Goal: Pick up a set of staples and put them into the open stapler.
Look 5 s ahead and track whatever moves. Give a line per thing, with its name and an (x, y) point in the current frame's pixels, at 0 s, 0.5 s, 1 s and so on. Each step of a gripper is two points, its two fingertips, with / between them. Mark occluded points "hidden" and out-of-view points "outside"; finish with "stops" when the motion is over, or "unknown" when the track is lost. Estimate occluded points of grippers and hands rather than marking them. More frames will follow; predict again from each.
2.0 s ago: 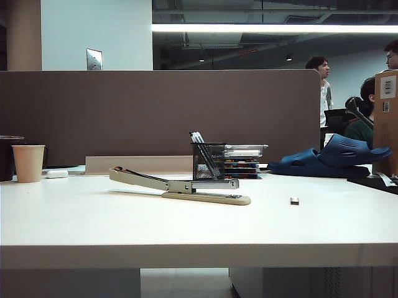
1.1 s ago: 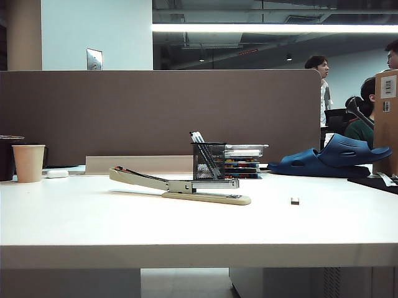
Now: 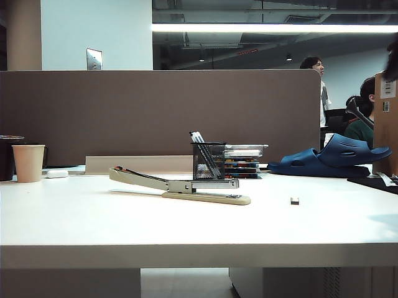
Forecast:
silver strip of staples: (295, 201) (295, 201) (295, 201) (295, 201) (295, 201) (295, 201) (282, 200) (251, 180) (220, 155) (221, 169) (221, 171)
robot's right gripper: (383, 76)/(385, 77) (291, 124)/(322, 133) (263, 177)/(307, 186) (264, 196)/(305, 204) (276, 203)/(300, 207) (286, 207)/(299, 208) (284, 204)/(287, 205) (255, 176)/(258, 176) (217, 155)/(218, 156) (217, 169)/(219, 171) (220, 173)/(222, 173)

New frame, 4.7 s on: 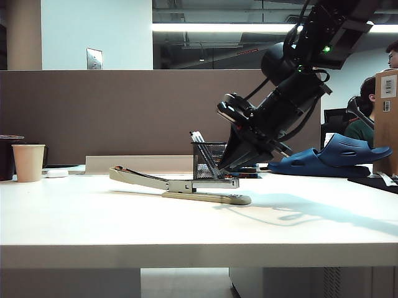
silver strip of staples: (221, 171) (221, 172) (222, 173) (224, 175) (223, 174) (220, 173) (220, 178) (221, 181) stops
robot's right gripper: (219, 170)/(221, 171) (220, 173)/(222, 173) (223, 174)/(224, 174) (223, 176)/(224, 176) (222, 178)/(226, 177) (218, 174)/(223, 173) (222, 178)/(225, 176) (219, 177)/(221, 176) (224, 129)/(224, 129) (322, 5)/(322, 5) outside

